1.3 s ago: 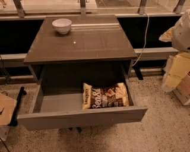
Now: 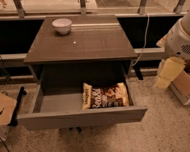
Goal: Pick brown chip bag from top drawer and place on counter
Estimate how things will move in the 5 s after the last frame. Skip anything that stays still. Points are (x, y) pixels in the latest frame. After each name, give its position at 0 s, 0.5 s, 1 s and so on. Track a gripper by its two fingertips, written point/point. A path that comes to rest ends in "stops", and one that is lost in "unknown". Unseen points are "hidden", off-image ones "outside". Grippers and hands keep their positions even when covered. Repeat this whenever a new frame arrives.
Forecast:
robot gripper: (156, 90)/(157, 44) (136, 97)/(140, 56) (120, 100)/(129, 65) (109, 101)/(123, 72) (105, 99)/(123, 77) (102, 96)/(122, 81) (97, 92)/(119, 84) (95, 93)/(117, 86) (90, 95)/(112, 87) (84, 98)/(105, 90) (82, 100)/(96, 93)

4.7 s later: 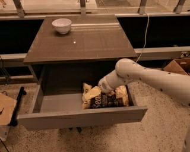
brown chip bag: (105, 97) (104, 97) (102, 98) (101, 96) (105, 94) (118, 80) (139, 50) (129, 40) (114, 30) (104, 22) (102, 19)
robot gripper: (83, 99)/(102, 91) (83, 99)/(94, 93) (86, 96)/(89, 94) (89, 92)/(91, 90) (95, 89)/(97, 87) (111, 74)/(113, 71) (133, 42)/(135, 39) (122, 30)/(124, 27) (106, 18)/(109, 15) (97, 10)/(99, 7) (98, 7)/(100, 4)

